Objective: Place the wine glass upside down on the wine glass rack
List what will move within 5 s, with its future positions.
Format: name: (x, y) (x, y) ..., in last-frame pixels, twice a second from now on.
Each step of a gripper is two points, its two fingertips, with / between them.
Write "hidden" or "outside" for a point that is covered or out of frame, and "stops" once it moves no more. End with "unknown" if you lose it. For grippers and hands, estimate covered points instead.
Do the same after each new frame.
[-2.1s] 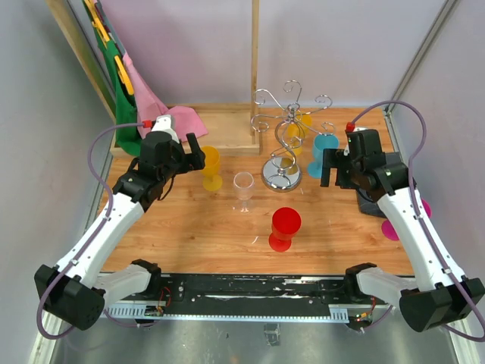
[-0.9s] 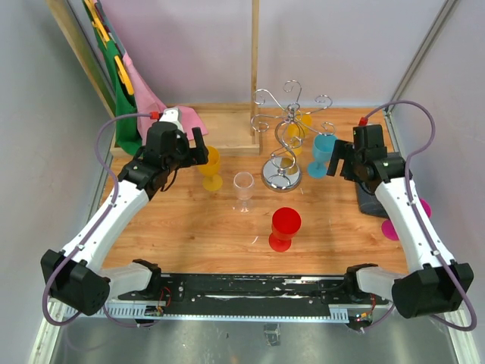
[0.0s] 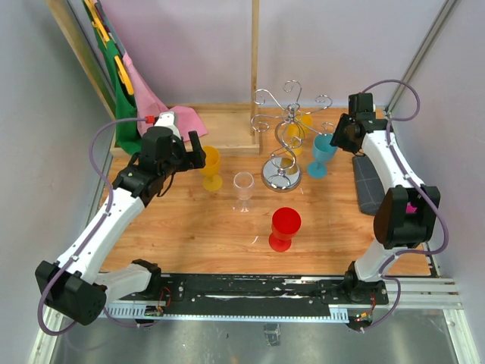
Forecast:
blue wine glass: (322, 155) (321, 152) (334, 132) (349, 79) (334, 42) (305, 47) (293, 59) (269, 62) (254, 62) stops
robot's left gripper: (177, 156)/(203, 153) (177, 157)/(203, 153) (179, 158)/(205, 155) (180, 148)/(206, 144) (193, 121)/(218, 117) (202, 88)/(216, 82) (221, 70)/(213, 66) (221, 74)/(198, 72) (218, 71)/(203, 68) (214, 68)/(203, 66) (207, 65)/(207, 65)
robot's right gripper: (334, 145)/(343, 148) (336, 148)/(337, 148) (348, 136)/(349, 136) (370, 78)/(370, 79) (355, 36)/(356, 36) (324, 42)/(324, 42) (303, 53)/(303, 53) (278, 53)/(277, 53) (264, 54)/(264, 54) stops

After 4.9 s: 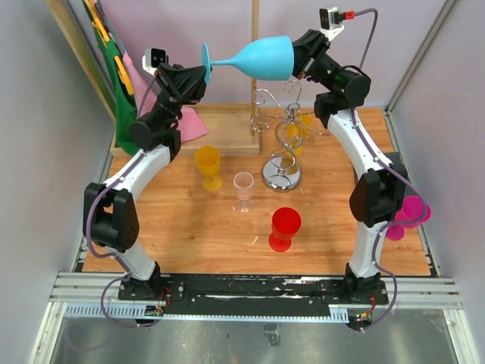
blue wine glass: (256, 59) (253, 60) (232, 42) (208, 51) (208, 82) (225, 111) (244, 115) (257, 114) (263, 110) (264, 104) (256, 103)
robot's left gripper: (209, 66)/(206, 66) (206, 61)/(206, 61) (189, 49)/(189, 49) (177, 52)/(177, 52) (193, 75)/(193, 75) (220, 103)/(220, 103) (239, 101)/(239, 101) (252, 101)/(252, 101) (258, 95)/(258, 95) (259, 89)/(259, 89) (250, 90)/(250, 90)
robot's right gripper: (265, 51)/(265, 51) (265, 53)/(264, 52) (288, 50)/(285, 49) (324, 45)/(323, 43) (323, 52)/(324, 49) (321, 58)/(323, 56) stops

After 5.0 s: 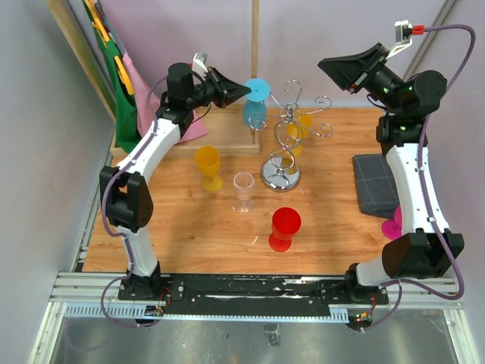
blue wine glass: (255, 103) (255, 109) (258, 113) stops
yellow wine glass: (296, 133) (296, 133) (296, 133) (296, 133) (296, 133) (296, 133) (296, 133) (296, 133) (302, 128) (311, 119) (332, 87)
robot's left gripper: (249, 90)/(249, 90) (248, 96)/(248, 96) (248, 101)/(249, 99) (245, 105)/(248, 98) (223, 99)/(228, 92) (217, 98)/(223, 91) (216, 99)/(222, 92) (215, 98)/(221, 91) (215, 99)/(221, 92) (215, 99)/(221, 92) (212, 93)/(218, 86)
robot's right gripper: (320, 62)/(322, 60) (320, 62)/(322, 60) (319, 68)/(322, 67) (334, 67)/(338, 69) (346, 71)/(351, 73) (320, 107)/(326, 110) (311, 122)/(317, 124) (307, 124)/(313, 126) (309, 128)/(310, 128) (321, 121)/(322, 121) (360, 78)/(361, 78)

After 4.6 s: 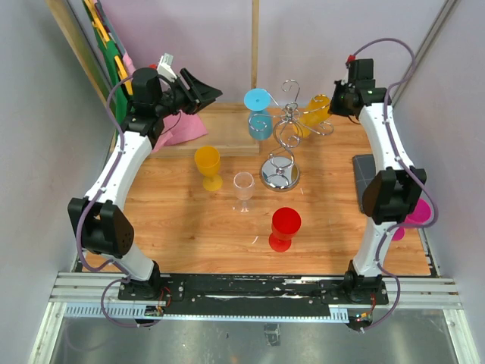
yellow wine glass: (313, 116) (340, 76) (334, 40) (303, 33) (288, 54) (279, 59) (273, 61) (269, 65) (254, 57) (243, 53) (249, 57)
robot's left gripper: (214, 98)/(220, 92) (212, 89)/(218, 83) (219, 82)/(220, 77) (221, 68)/(213, 64) (228, 65)/(212, 61) (232, 67)/(216, 65) (229, 66)/(221, 65) (224, 66)/(224, 66) (213, 59)/(213, 59) (201, 51)/(201, 51) (228, 50)/(228, 50)
robot's right gripper: (329, 112)/(329, 112) (371, 70)/(372, 70) (357, 46)/(357, 47) (320, 31)/(320, 30) (299, 50)/(299, 50) (288, 54)/(287, 54) (284, 55)/(284, 54) (280, 57)/(279, 56) (296, 55)/(290, 52) (327, 52)/(324, 48) (329, 55)/(328, 52)

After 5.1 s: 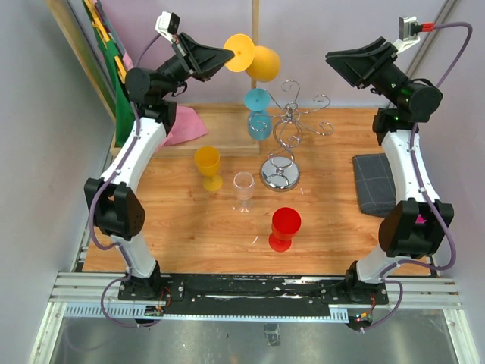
yellow wine glass: (253, 59) (257, 61) (222, 60) (214, 109) (233, 130) (242, 137) (253, 139) (261, 137) (263, 136) (264, 131) (261, 126)
robot's left gripper: (233, 51)/(233, 51) (241, 53)/(241, 53) (209, 55)/(209, 55) (205, 99)/(205, 99) (227, 119)/(227, 119) (237, 125)/(237, 125) (251, 129)/(251, 129) (260, 125)/(260, 125) (263, 122)/(263, 122) (265, 118)/(265, 118) (261, 112)/(261, 112)
robot's right gripper: (328, 57)/(328, 54) (328, 61)/(327, 57) (327, 63)/(327, 59) (328, 63)/(327, 59) (328, 64)/(327, 60) (327, 66)/(327, 63) stops

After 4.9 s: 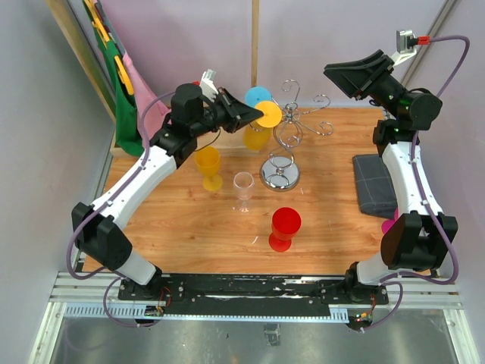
yellow wine glass: (261, 126) (255, 126) (252, 130) (255, 136) (255, 137) (257, 138) (254, 145) (255, 141) stops
robot's left gripper: (262, 113)/(262, 113) (256, 113)/(256, 113) (251, 118)/(251, 118) (254, 124)/(254, 124) (256, 128)/(256, 127) (255, 137)/(258, 133) (241, 135)/(247, 131) (210, 135)/(217, 131) (191, 145)/(201, 143) (188, 149)/(196, 149) (190, 154)/(196, 154)

